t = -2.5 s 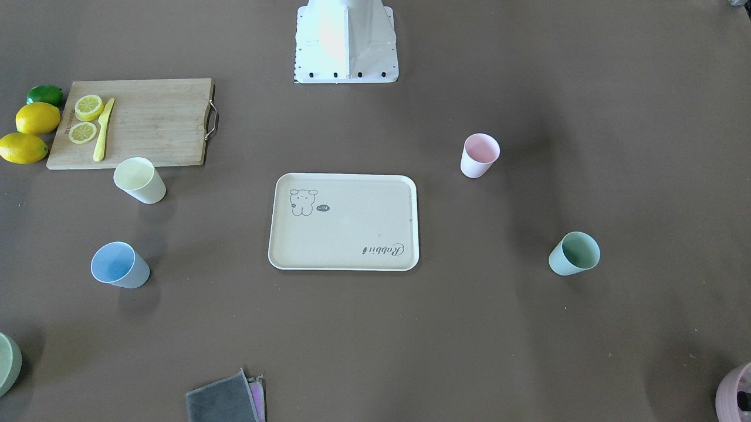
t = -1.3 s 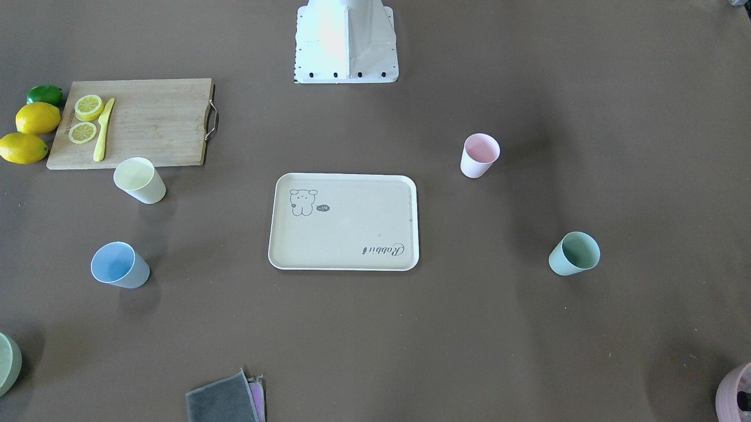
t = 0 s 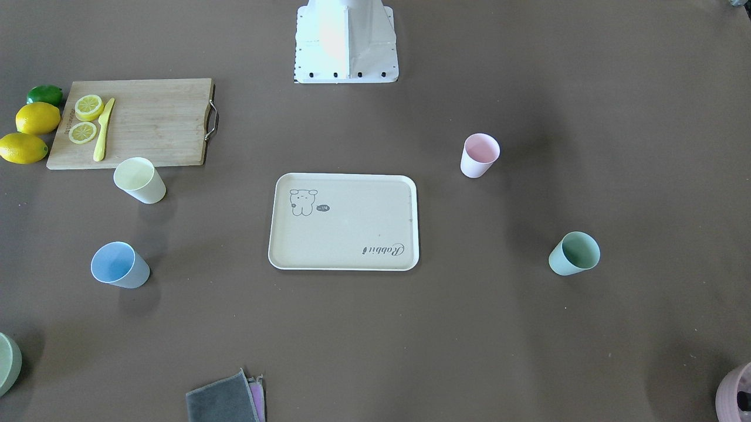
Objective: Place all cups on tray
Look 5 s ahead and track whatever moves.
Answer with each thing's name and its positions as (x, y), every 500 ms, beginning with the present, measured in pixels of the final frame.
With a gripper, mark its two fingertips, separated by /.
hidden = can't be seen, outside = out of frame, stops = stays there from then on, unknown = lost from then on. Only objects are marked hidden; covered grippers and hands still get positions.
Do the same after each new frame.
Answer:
pink cup: (479, 155) (479, 155) (479, 155) (479, 155) (479, 155) (479, 155) (479, 155) (478, 154) (472, 152) (467, 149) (452, 150)
robot's left gripper: outside outside/(749, 184) (750, 217)/(707, 202) (679, 219)/(637, 209) (562, 193)/(522, 185) (532, 179)/(493, 171) (517, 171)/(484, 164) (514, 167)/(485, 160) (505, 162)/(485, 157) (493, 156)/(492, 155) (468, 155)/(467, 155)
robot's right gripper: outside outside outside outside outside (26, 180)/outside (53, 176)/(8, 182) (56, 174)/(11, 180) (56, 174)/(11, 180) (61, 176)/(16, 182) (87, 180)/(42, 185)

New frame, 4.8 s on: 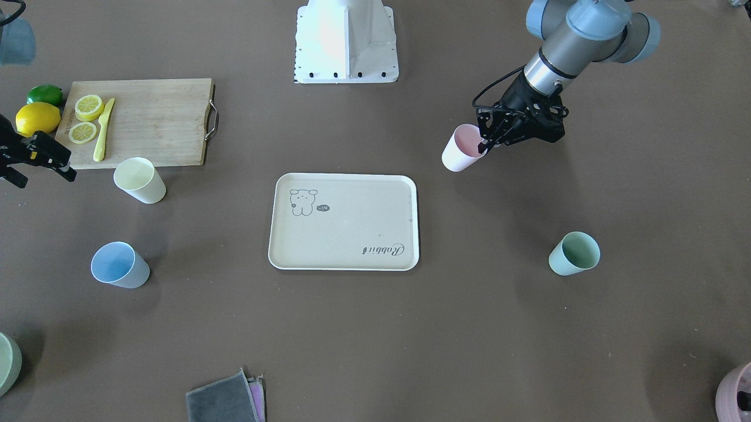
pink cup: (464, 148) (435, 154) (423, 160) (413, 167) (402, 175) (393, 183) stops
pale yellow cup: (140, 179) (140, 179) (142, 179) (145, 178) (150, 176) (166, 174) (211, 174) (255, 175) (281, 180) (298, 188) (308, 193)
robot's left gripper: (482, 152)/(481, 152) (453, 158)/(452, 158) (445, 162)/(444, 161) (442, 166)/(441, 165) (420, 179)/(418, 178) (411, 187)/(410, 187) (415, 190)/(397, 187) (441, 190)/(399, 183) (522, 218)/(477, 208) (636, 262)/(587, 249) (658, 279)/(611, 267)
robot's right gripper: (73, 178)/(28, 184) (112, 178)/(68, 183) (138, 175)/(97, 179) (130, 181)/(119, 182) (136, 176)/(134, 176) (147, 176)/(146, 177) (175, 176)/(174, 177) (248, 176)/(246, 176) (286, 185)/(285, 185) (293, 192)/(292, 192) (294, 192)/(293, 192)

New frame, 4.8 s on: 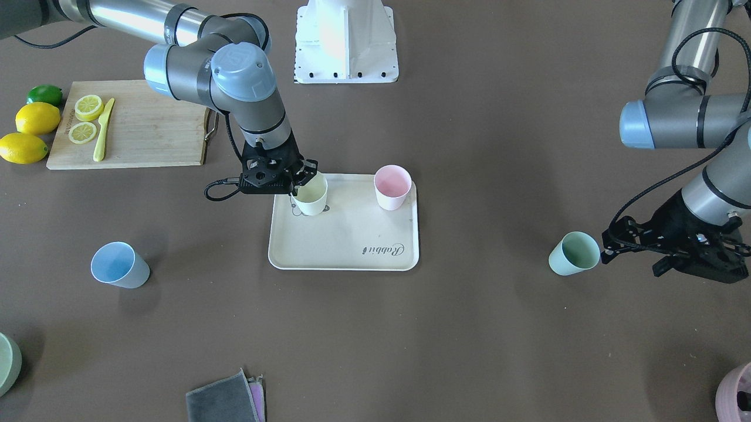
green cup: (574, 253) (574, 253) (574, 253) (574, 253) (561, 253) (521, 254) (482, 255) (450, 255) (444, 250) (443, 248) (425, 240)
blue cup: (120, 265) (120, 265) (120, 265) (120, 265) (120, 265) (120, 265) (120, 265) (119, 265) (114, 266) (138, 256) (177, 244)
robot's left gripper: (655, 275)/(608, 263) (660, 280)/(614, 268) (651, 274)/(607, 263) (619, 265)/(581, 255) (587, 260)/(578, 258) (560, 261)/(559, 260) (490, 262)/(489, 262) (462, 258)/(461, 258) (460, 254)/(459, 254) (461, 252)/(460, 252) (443, 245)/(441, 245)
robot's right gripper: (294, 192)/(293, 192) (298, 191)/(289, 191) (304, 182)/(263, 182) (287, 183)/(242, 182) (246, 195)/(199, 194) (175, 215)/(125, 218) (124, 251)/(72, 254) (102, 267)/(53, 270) (110, 256)/(75, 258) (128, 255)/(126, 255) (155, 244)/(153, 244)

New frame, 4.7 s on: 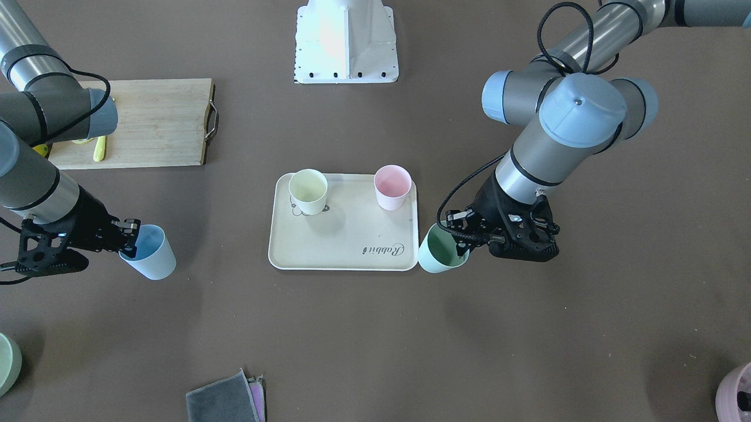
green cup: (444, 247) (417, 236) (391, 225) stops
blue cup: (148, 252) (191, 240) (233, 229) (263, 227) (292, 226) (305, 230) (303, 237) stops
robot's left gripper: (461, 252)/(460, 252) (430, 239)/(429, 239) (409, 229)/(407, 229) (412, 228)/(390, 226) (450, 240)/(405, 237) (501, 239)/(453, 233) (544, 235)/(495, 226) (624, 225)/(575, 213) (688, 221)/(638, 210) outside/(708, 195) outside/(737, 189)
robot's right gripper: (134, 253)/(132, 253) (170, 239)/(168, 239) (219, 228)/(217, 228) (257, 218)/(255, 218) (288, 218)/(286, 219) (290, 231)/(287, 231) (290, 247)/(249, 243) (188, 235)/(140, 236) (45, 220)/outside outside outside

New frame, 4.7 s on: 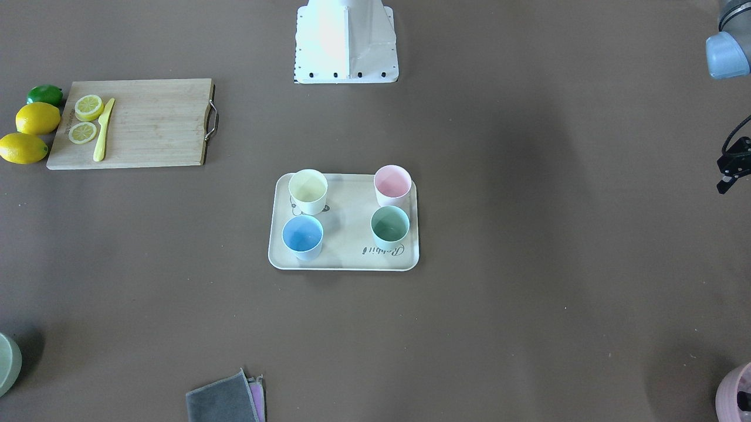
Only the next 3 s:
robot's left gripper: outside/(720, 192) outside/(742, 185) outside outside stops

